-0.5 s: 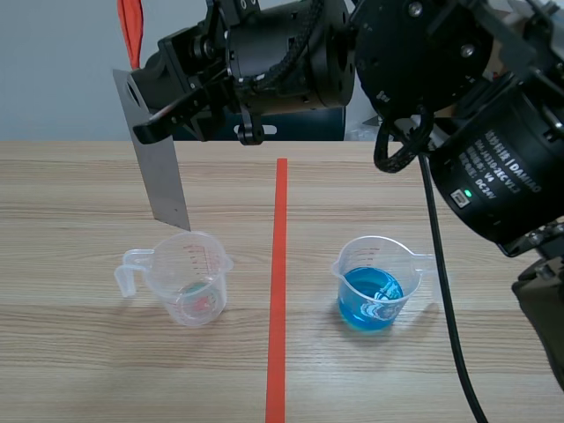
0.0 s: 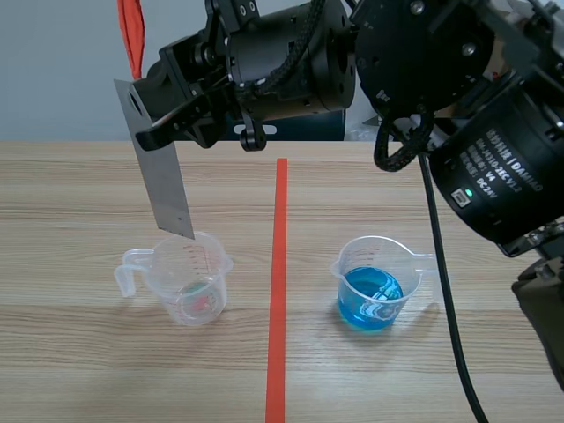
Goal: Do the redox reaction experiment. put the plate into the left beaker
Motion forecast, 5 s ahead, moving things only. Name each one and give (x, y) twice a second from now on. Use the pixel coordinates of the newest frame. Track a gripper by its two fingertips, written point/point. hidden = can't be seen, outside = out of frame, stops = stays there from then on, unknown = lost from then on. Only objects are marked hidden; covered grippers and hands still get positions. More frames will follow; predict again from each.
metal plate with red clip: (157, 159) (161, 159) (164, 159) (168, 161) (173, 178) (177, 224) (174, 254) (183, 251) (189, 248) stops
robot's right gripper: (143, 96)/(144, 96) (143, 96)/(144, 96) (143, 96)/(145, 96) (150, 95)/(151, 95) (166, 121)/(167, 120) (163, 183)/(164, 182) (155, 218)/(156, 216) (146, 247)/(194, 183) stops

